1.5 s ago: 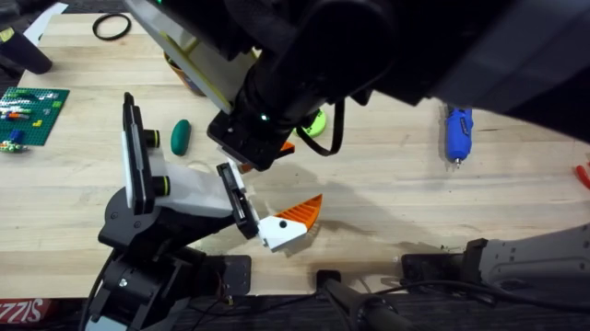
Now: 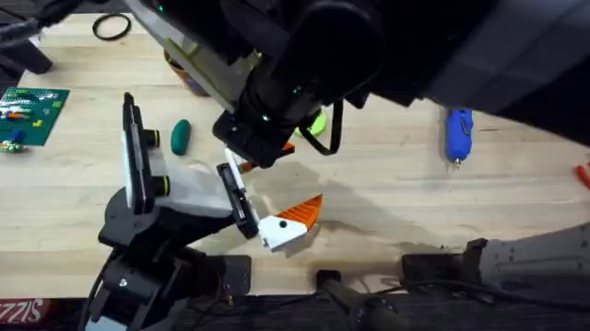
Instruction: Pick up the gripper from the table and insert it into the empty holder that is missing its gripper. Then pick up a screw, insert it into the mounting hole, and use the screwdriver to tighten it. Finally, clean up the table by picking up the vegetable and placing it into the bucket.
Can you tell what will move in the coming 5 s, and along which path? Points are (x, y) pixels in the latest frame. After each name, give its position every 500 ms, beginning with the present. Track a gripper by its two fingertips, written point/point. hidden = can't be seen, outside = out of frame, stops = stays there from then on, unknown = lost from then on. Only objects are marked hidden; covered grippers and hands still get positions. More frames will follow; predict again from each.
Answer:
left gripper: (294, 148)/(322, 194) (294, 148)/(322, 194) (294, 148)/(322, 194) (295, 148)/(322, 193) (294, 148)/(321, 192) (294, 148)/(321, 192) (294, 148)/(322, 192) (287, 145)/(319, 187) (269, 137)/(309, 171) (247, 124)/(289, 149) (226, 110)/(269, 128)
right gripper: (246, 163)/(265, 146) (246, 163)/(264, 147) (245, 164)/(264, 146) (242, 161)/(264, 140) (238, 158)/(264, 132) (238, 158)/(264, 132) (238, 158)/(264, 132) (249, 147)/(278, 121) (280, 123)/(319, 97) (330, 109)/(374, 90) (379, 96)/(429, 82)

